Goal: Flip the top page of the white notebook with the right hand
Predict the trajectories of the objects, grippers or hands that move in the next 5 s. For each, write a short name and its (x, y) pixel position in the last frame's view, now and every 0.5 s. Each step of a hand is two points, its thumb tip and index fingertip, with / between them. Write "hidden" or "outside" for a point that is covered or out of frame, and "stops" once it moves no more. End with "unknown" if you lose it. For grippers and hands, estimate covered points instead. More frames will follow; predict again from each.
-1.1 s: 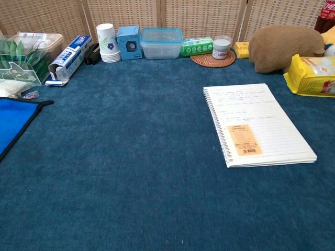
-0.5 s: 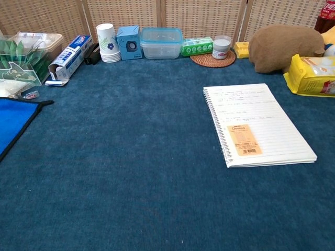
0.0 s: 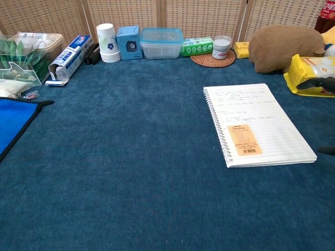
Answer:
white spiral notebook: (254, 125) (254, 125) (254, 125) (254, 125) (255, 125) (255, 124) (254, 124) (250, 120) (237, 113) (225, 109) (219, 107)
right robot hand: (318, 150)/(297, 87) (303, 157)/(284, 99) (305, 159)/(286, 104) (306, 159)/(287, 104) (310, 158)/(290, 104) (316, 158)/(296, 104) (316, 158)/(295, 103) (303, 149)/(285, 93) (277, 131)/(263, 71) (241, 106)/(227, 41) (206, 82)/(191, 11)

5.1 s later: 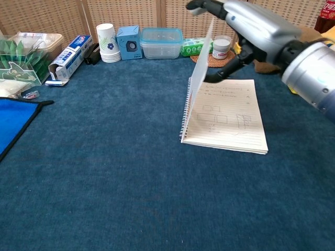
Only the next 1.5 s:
white spiral notebook: (219, 107) (191, 104) (188, 112) (188, 112)
right robot hand: (202, 79)/(186, 7) (159, 83)/(139, 12) (179, 92)/(160, 26) (258, 97)/(240, 32)

